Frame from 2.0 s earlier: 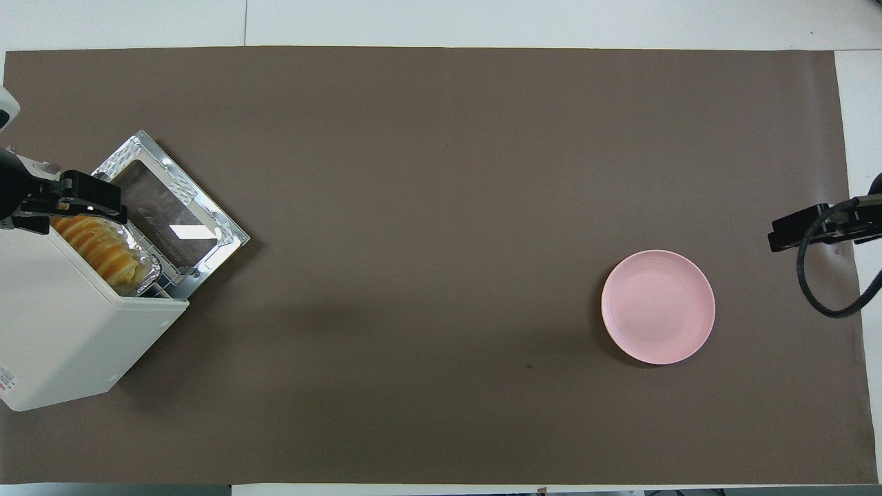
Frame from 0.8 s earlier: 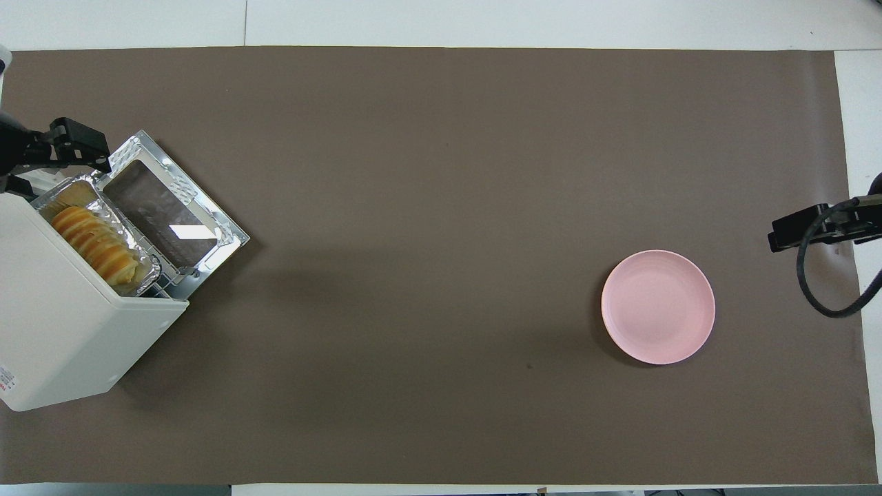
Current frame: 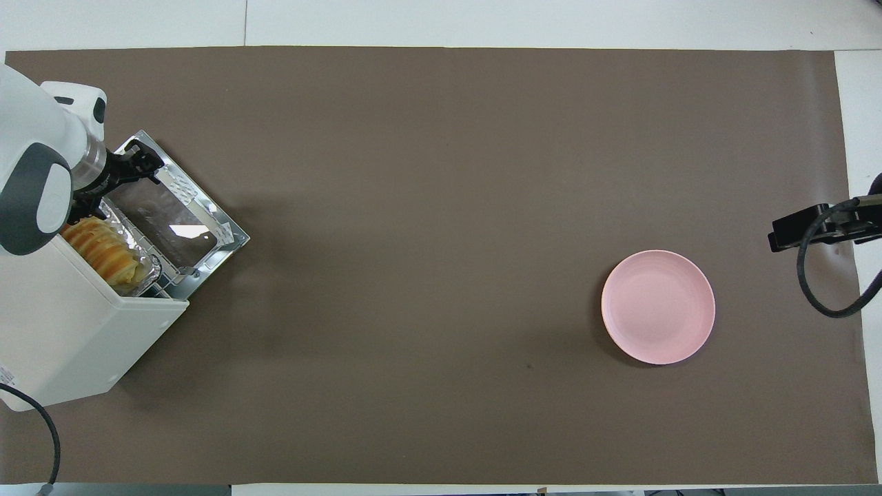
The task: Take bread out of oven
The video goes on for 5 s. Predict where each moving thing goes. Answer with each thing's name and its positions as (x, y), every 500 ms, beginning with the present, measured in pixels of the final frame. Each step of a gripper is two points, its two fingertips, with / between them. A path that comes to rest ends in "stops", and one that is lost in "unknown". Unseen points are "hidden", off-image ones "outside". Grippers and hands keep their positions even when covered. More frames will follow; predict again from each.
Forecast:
aluminium foil tray: (95, 238) (96, 238) (110, 234) (184, 211) (363, 177) (420, 216) (434, 236) stops
golden ridged bread loaf: (95, 247) (96, 246) (111, 235) (189, 200) (367, 173) (425, 212) (438, 233) stops
robot's left gripper: (149, 179)/(100, 212) (163, 196)/(122, 228) (156, 220)/(144, 228) (225, 186)/(224, 187) (411, 200)/(410, 200) (456, 233)/(455, 233) (467, 252)/(462, 251) (451, 199)/(406, 204) (240, 141)/(173, 158) (96, 213)/(12, 229) (109, 234)/(28, 249)
robot's right gripper: (854, 234)/(776, 242) (855, 235)/(777, 242) (856, 235)/(778, 242) (856, 235)/(778, 242) (857, 235)/(778, 242) (857, 235)/(779, 242) (860, 235)/(781, 242) (854, 236)/(776, 243) (745, 236)/(669, 237) (601, 231)/(538, 225) (511, 244)/(460, 231)

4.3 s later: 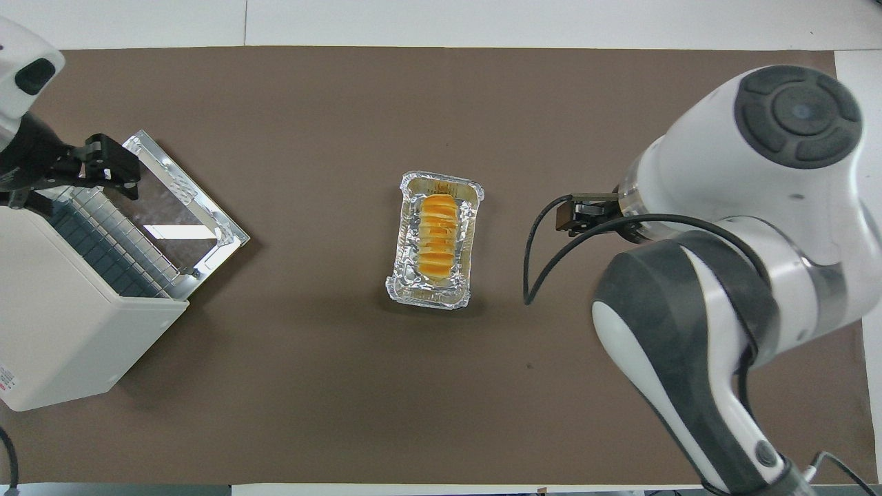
aluminium foil tray: (434, 240) (434, 240) (434, 240) (434, 240) (436, 239) (458, 211) (558, 174) (615, 160) (621, 157) stops
golden ridged bread loaf: (437, 237) (437, 237) (437, 237) (437, 237) (440, 236) (465, 207) (559, 171) (610, 157) stops
robot's left gripper: (130, 189)/(49, 205) (103, 235)/(21, 250) (115, 236)/(35, 247) stops
robot's right gripper: (646, 234)/(578, 229) (543, 237)/(488, 226) (498, 247)/(450, 234) (491, 241)/(461, 233) (473, 240)/(473, 240) (490, 215)/(489, 215) (600, 164)/(599, 164) (655, 153)/(654, 153) (648, 150)/(647, 150) (666, 152)/(639, 153) (675, 142)/(625, 148)

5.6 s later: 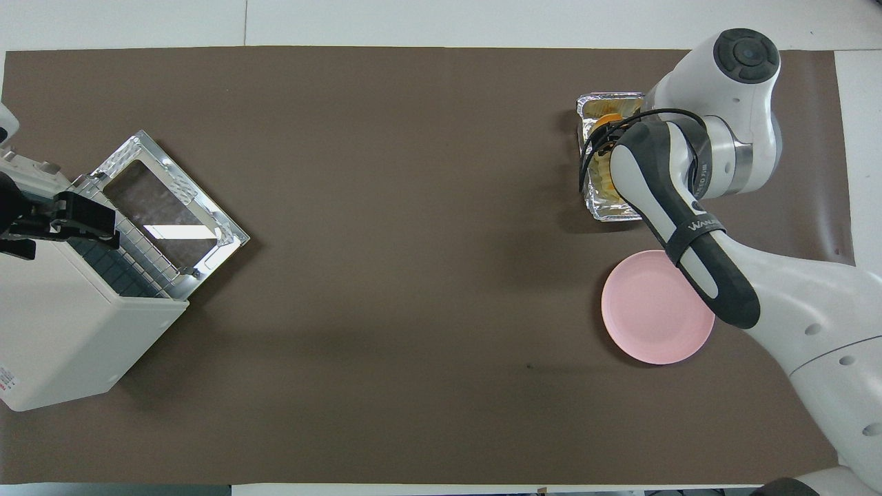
golden ridged bread loaf: (613, 156) (613, 156) (616, 156) (635, 177) (655, 198) (668, 249) (652, 299) (644, 309) (638, 309) stops
robot's right gripper: (652, 146)/(603, 150) (635, 153)/(600, 156) (625, 155)/(614, 155) (631, 154)/(625, 154) (655, 165)/(649, 166) (675, 248)/(667, 249) (655, 306)/(648, 306) (648, 308)/(642, 309) (671, 303)/(629, 305) (713, 273)/(655, 277) (782, 257)/(713, 268)

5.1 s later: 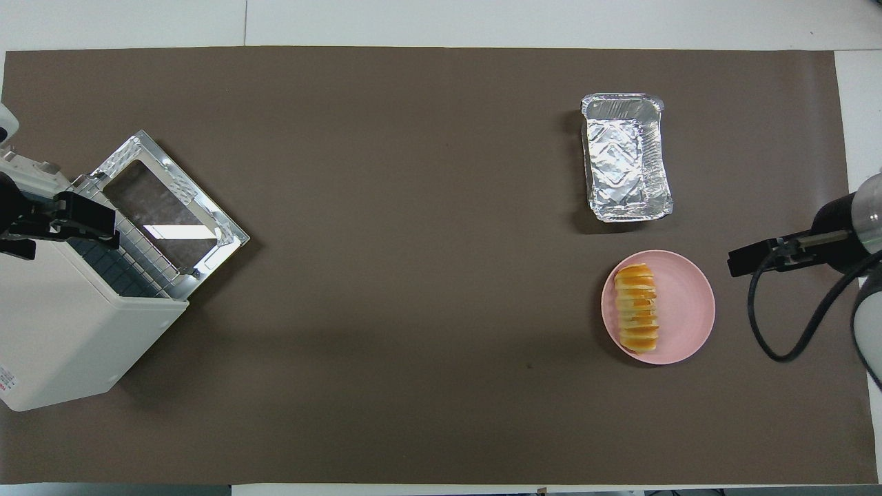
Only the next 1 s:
robot's right gripper: (810, 254)/(738, 267) (849, 246)/(774, 259) (851, 233)/(777, 244)

